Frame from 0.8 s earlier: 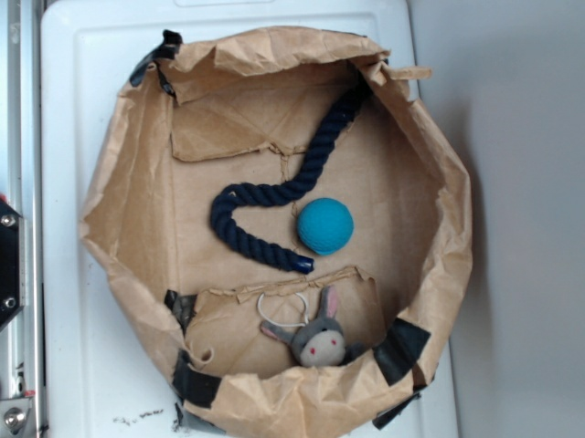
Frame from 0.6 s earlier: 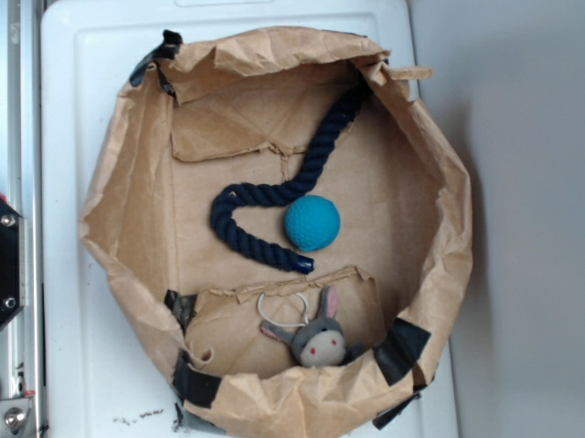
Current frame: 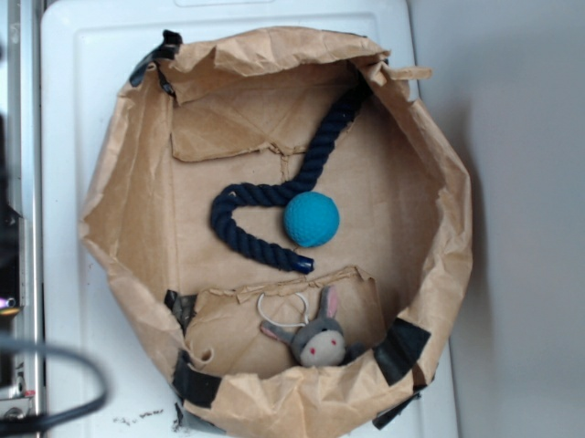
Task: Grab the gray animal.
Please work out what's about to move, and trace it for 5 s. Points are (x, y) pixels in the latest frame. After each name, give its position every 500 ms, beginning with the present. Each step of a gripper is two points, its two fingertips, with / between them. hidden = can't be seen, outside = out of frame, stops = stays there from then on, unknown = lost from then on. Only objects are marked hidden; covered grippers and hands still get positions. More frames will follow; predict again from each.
black robot gripper: outside (159, 155)/(125, 299) (107, 132)/(67, 268) (85, 123)/(43, 255) (108, 132)/(68, 266) (167, 157)/(130, 292) (214, 182)/(179, 311) (245, 192)/(221, 324) (277, 203)/(263, 338) (290, 231)/(274, 353) (299, 258)/(271, 366)

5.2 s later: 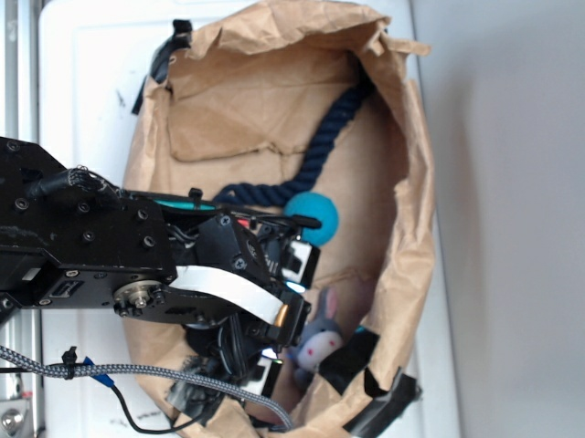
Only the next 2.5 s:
gray plush donkey: (324, 351) (324, 351) hidden hidden hidden (314, 278)
black robot gripper: (302, 268)/(268, 370) (319, 282)/(284, 383) (333, 301)/(300, 391) (346, 320)/(317, 398) (323, 284)/(304, 348) (297, 245)/(289, 297)

